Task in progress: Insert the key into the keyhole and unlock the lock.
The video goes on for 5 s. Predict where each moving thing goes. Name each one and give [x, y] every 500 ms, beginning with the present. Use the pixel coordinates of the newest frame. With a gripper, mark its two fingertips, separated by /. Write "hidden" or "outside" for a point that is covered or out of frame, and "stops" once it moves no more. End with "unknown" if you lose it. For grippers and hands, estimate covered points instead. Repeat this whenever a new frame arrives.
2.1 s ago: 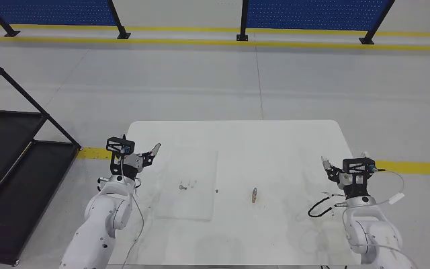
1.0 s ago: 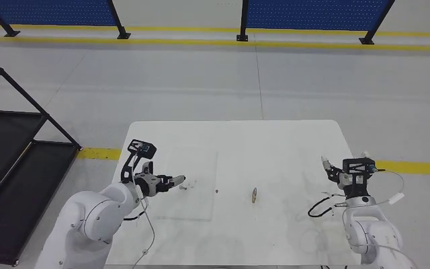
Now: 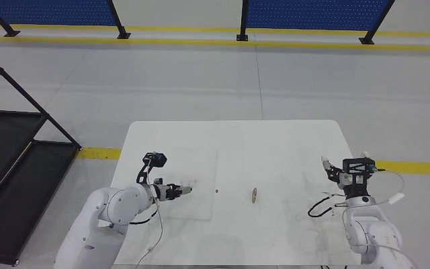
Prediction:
small silver key: [183, 188] [183, 188] [183, 188] [183, 188] [183, 188] [184, 186] [185, 185] [175, 185] [162, 185] [153, 186] [153, 187]
robot's left gripper: [160, 185]/[193, 189] [172, 186]/[195, 189] [173, 189]/[187, 191] [176, 188]/[186, 189] [179, 187]/[187, 188] [183, 187]/[183, 187] [181, 185]/[182, 185] [185, 185]/[186, 185] [161, 185]/[161, 185] [149, 187]/[149, 187] [149, 187]/[149, 187]

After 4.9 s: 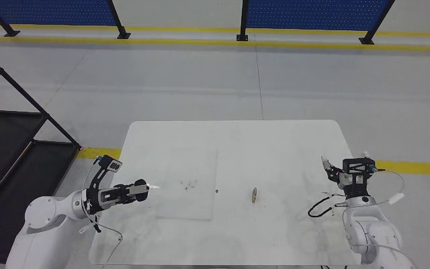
brass padlock: [254, 195] [254, 195] [254, 195] [254, 195] [254, 195] [254, 195] [254, 195] [254, 195] [254, 195] [248, 194] [234, 192]
robot's right gripper: [320, 157]/[366, 155] [281, 168]/[321, 152] [251, 192]/[287, 181] [250, 187]/[286, 178] [243, 185]/[280, 176] [243, 187]/[278, 179] [240, 193]/[274, 186] [246, 195]/[263, 192] [253, 195]/[255, 194] [240, 187]/[241, 187] [220, 189]/[220, 190]

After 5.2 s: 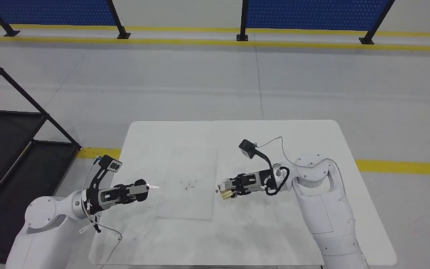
small silver key: [153, 187] [153, 187] [153, 187] [153, 187] [179, 184] [186, 187] [189, 185] [192, 185] [193, 184] [186, 184] [177, 184]
brass padlock: [228, 191] [224, 188] [228, 182] [228, 182] [225, 176] [215, 179] [210, 183] stops
robot's left gripper: [149, 187]/[149, 187] [149, 187]/[149, 187] [149, 187]/[149, 187] [149, 187]/[149, 187] [175, 184]/[175, 184] [183, 187]/[182, 187] [186, 185]/[186, 185] [189, 185]/[189, 185] [190, 185]/[190, 185] [191, 185]/[190, 185] [174, 184]/[174, 184]
robot's right gripper: [220, 189]/[221, 190] [216, 185]/[216, 186] [221, 179]/[221, 179] [221, 179]/[221, 179] [218, 171]/[218, 171] [208, 175]/[208, 175] [203, 179]/[203, 179] [201, 181]/[201, 181] stops

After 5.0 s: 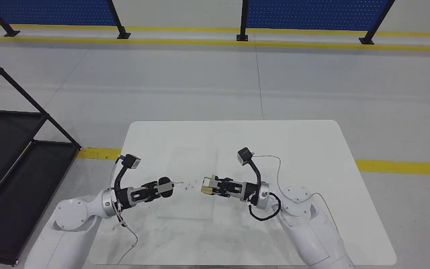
small silver key: [177, 184] [168, 170] [162, 156] [169, 145] [169, 144] [166, 153] [167, 158] [171, 160] [178, 169] [183, 174] [186, 178]
brass padlock: [210, 186] [211, 186] [211, 186] [211, 186] [211, 186] [211, 186] [211, 186] [211, 186] [210, 186] [206, 183] [202, 180]
robot's left gripper: [174, 184]/[174, 184] [172, 184]/[172, 184] [157, 155]/[157, 155] [167, 145]/[167, 145] [168, 144]/[168, 145] [166, 148]/[167, 148] [163, 156]/[163, 156] [170, 163]/[170, 164] [176, 168]/[176, 168] [181, 174]/[181, 174] [184, 179]/[184, 179]
robot's right gripper: [203, 183]/[203, 183] [204, 183]/[204, 183] [204, 183]/[204, 183] [204, 183]/[204, 183] [204, 183]/[204, 183] [204, 183]/[204, 183] [204, 183]/[204, 183] [204, 183]/[204, 183] [204, 183]/[204, 183] [201, 183]/[202, 183] [194, 178]/[194, 178]

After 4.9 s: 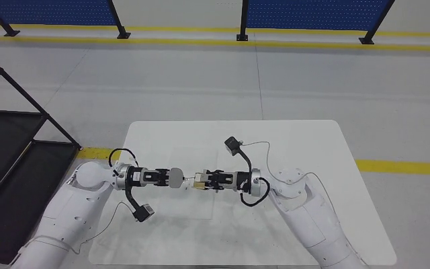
robot's right gripper: [195, 179]/[195, 179] [192, 177]/[192, 177] [192, 176]/[192, 176] [194, 180]/[195, 180] [194, 180]/[194, 180] [194, 181]/[194, 181] [192, 182]/[193, 182] [192, 182]/[192, 183] [191, 183]/[191, 183] [190, 184]/[190, 184] [188, 185]/[189, 185]

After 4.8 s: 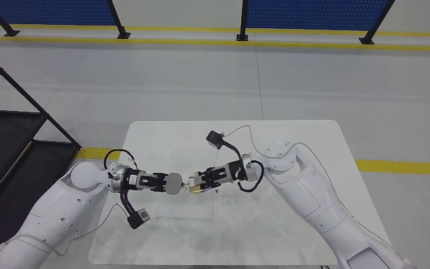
small silver key: [186, 184] [187, 184] [190, 178] [194, 173] stops
brass padlock: [198, 184] [196, 184] [199, 179] [202, 174] stops
robot's left gripper: [184, 185]/[184, 185] [185, 185]/[185, 185] [163, 170]/[178, 176] [139, 143]/[164, 175] [149, 120]/[163, 165] [166, 136]/[170, 176] [182, 153]/[182, 192] [188, 158]/[187, 195] [188, 158]/[187, 195] [184, 155]/[184, 188] [183, 167]/[178, 189]
robot's right gripper: [189, 184]/[190, 185] [187, 184]/[188, 185] [192, 176]/[192, 176] [195, 172]/[195, 172] stops

